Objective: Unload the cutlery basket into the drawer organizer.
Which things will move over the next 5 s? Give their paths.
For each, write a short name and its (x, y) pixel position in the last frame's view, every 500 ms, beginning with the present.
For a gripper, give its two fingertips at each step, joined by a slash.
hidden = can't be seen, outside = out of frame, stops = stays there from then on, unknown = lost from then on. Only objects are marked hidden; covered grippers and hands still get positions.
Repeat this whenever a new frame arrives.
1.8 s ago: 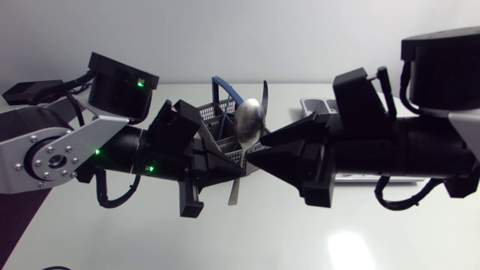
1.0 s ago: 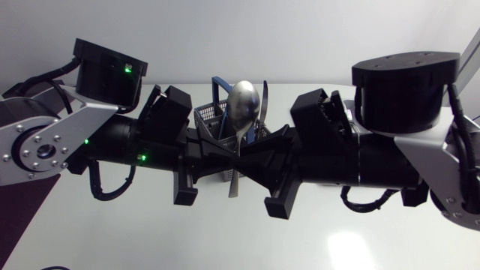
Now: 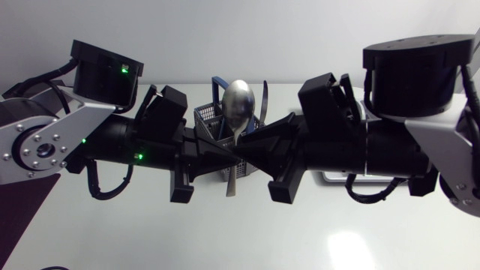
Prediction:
large metal spoon: (236, 130) (237, 130) (238, 128) (271, 115) (350, 95) (365, 98) (351, 107) hidden hidden hidden hidden
robot's left gripper: (241, 162)/(241, 162) (242, 163)/(243, 163) (242, 160)/(243, 163) (210, 136)/(222, 160) (177, 132)/(196, 160) (176, 129)/(196, 157) (185, 130)/(205, 157) (188, 132)/(208, 160) (194, 124)/(216, 149) (211, 129)/(232, 143) (225, 133)/(240, 141)
robot's right gripper: (231, 151)/(240, 141) (225, 146)/(232, 139) (226, 142)/(227, 142) (259, 128)/(259, 128) (348, 99)/(348, 99) (363, 96)/(363, 96) (350, 105)/(350, 105) (342, 118)/(342, 118) (338, 120)/(350, 118) (332, 124)/(351, 120) (330, 130)/(351, 126)

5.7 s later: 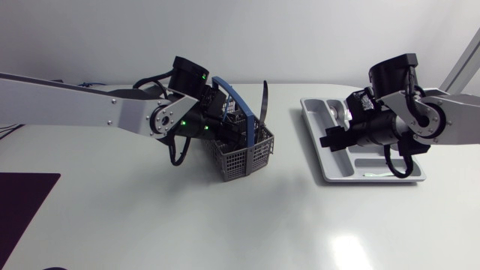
small metal teaspoon: hidden hidden hidden hidden hidden hidden (260, 147) (260, 147) (260, 147) (275, 149) (327, 146)
robot's left gripper: (232, 129)/(243, 134) (234, 133)/(244, 137) (238, 133)/(240, 134) (230, 123)/(231, 124) (216, 91)/(216, 91) (250, 115)/(251, 115) (271, 131)/(272, 132) (272, 132)/(272, 133) (272, 132)/(272, 133) (264, 128)/(272, 130) (214, 106)/(233, 113)
robot's right gripper: (328, 141)/(350, 136) (325, 145)/(347, 139) (323, 146)/(345, 141) (322, 150)/(345, 144) (311, 140)/(334, 132) (287, 152)/(309, 136) (257, 166)/(276, 145) (250, 159)/(261, 148) (252, 155)/(253, 153) (257, 158)/(257, 158) (322, 149)/(322, 148)

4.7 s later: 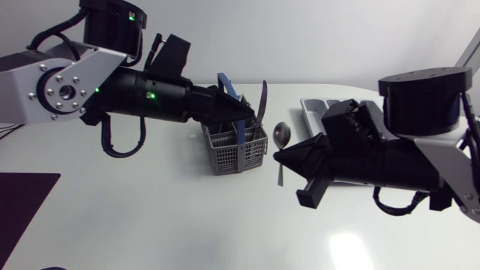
small metal teaspoon: (281, 150) (358, 143) (370, 148) (381, 152) (387, 158) (384, 163) (383, 167) stops
robot's left gripper: (245, 113)/(257, 115) (197, 102)/(218, 112) (171, 114)/(193, 128) (164, 115)/(186, 132) (160, 116)/(183, 133) (161, 123)/(183, 140) (156, 114)/(180, 131) (164, 125)/(185, 140) (172, 124)/(192, 137) (170, 108)/(189, 115) (161, 114)/(180, 121)
robot's right gripper: (273, 158)/(274, 157) (350, 149)/(350, 149) (387, 159)/(387, 159) (391, 166)/(391, 166) (389, 158)/(390, 158) (382, 169)/(382, 168) (390, 163)/(401, 146) (347, 158)/(366, 138) (290, 138)/(309, 124) (265, 132)/(285, 121) (235, 137)/(257, 122)

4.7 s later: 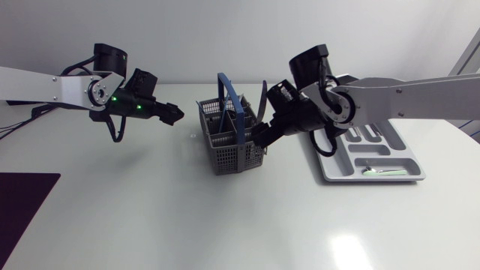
gray cutlery basket with blue handle: (233, 133) (233, 133) (234, 135) (242, 158) (247, 173) (247, 173) (241, 168) (228, 161) (223, 160) stops
metal table knife: (261, 112) hidden hidden hidden (286, 146) (284, 146) (273, 137) (252, 123) (245, 122) stops
blue chopstick: (208, 124) (208, 124) (208, 126) (214, 158) (218, 178) (219, 178) (214, 176) (206, 175) stops
blue chopstick: (225, 110) (225, 110) (225, 112) (229, 138) (231, 154) (231, 154) (224, 150) (210, 146) (205, 148) stops
robot's left gripper: (167, 107)/(186, 114) (159, 113)/(178, 119) (158, 111)/(178, 119) (161, 111)/(181, 120) (173, 122)/(192, 132) (191, 144)/(199, 149) (191, 151)/(196, 155) (179, 165)/(183, 170) (153, 130)/(168, 150) (193, 142)/(207, 171) (201, 148)/(212, 171)
robot's right gripper: (252, 137)/(272, 125) (230, 140)/(250, 124) (238, 137)/(245, 132) (270, 170)/(274, 165) (289, 193)/(307, 169) (302, 197)/(307, 189) (285, 181)/(288, 177) (272, 152)/(275, 149) (284, 158)/(301, 143) (278, 171)/(297, 148) (267, 178)/(287, 153)

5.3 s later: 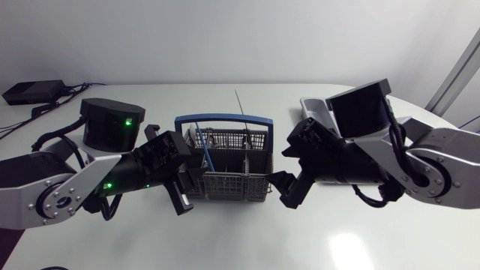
blue chopstick: (203, 176) (203, 176) (205, 168) (207, 156) (210, 145) (220, 141) (224, 142) (232, 143) (242, 144) (313, 107) (340, 116)
robot's left gripper: (203, 153)/(210, 169) (206, 157)/(209, 165) (203, 149)/(203, 150) (180, 102)/(180, 102) (202, 105)/(202, 106) (218, 106)/(218, 106) (220, 106)/(220, 106) (213, 101)/(216, 101) (145, 12)/outside (136, 98)/(153, 109) (143, 120)/(162, 138)
robot's right gripper: (265, 180)/(284, 155) (263, 181)/(282, 156) (259, 184)/(278, 158) (251, 173)/(272, 145) (230, 161)/(253, 130) (218, 165)/(235, 142) (220, 163)/(227, 153) (221, 159)/(222, 158) (244, 162)/(245, 161) (314, 120)/(314, 120) (339, 124)/(339, 124)

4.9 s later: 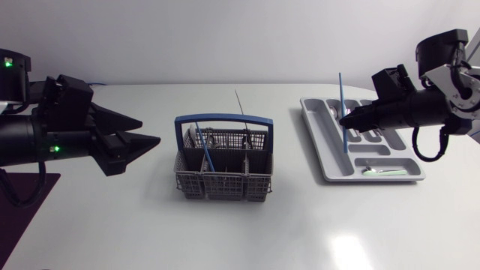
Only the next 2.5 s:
blue chopstick: (343, 113) (330, 129) (327, 143) hidden hidden hidden
robot's left gripper: (142, 124)/(161, 142) (147, 120)/(165, 135) (152, 114)/(169, 126) (155, 107)/(169, 113) (182, 110)/(186, 111) (195, 123)/(197, 123)
robot's right gripper: (339, 124)/(340, 124) (329, 137)/(330, 137) (327, 142)/(336, 140) (312, 143)/(328, 136) (271, 177)/(274, 174) (257, 187)/(258, 185)

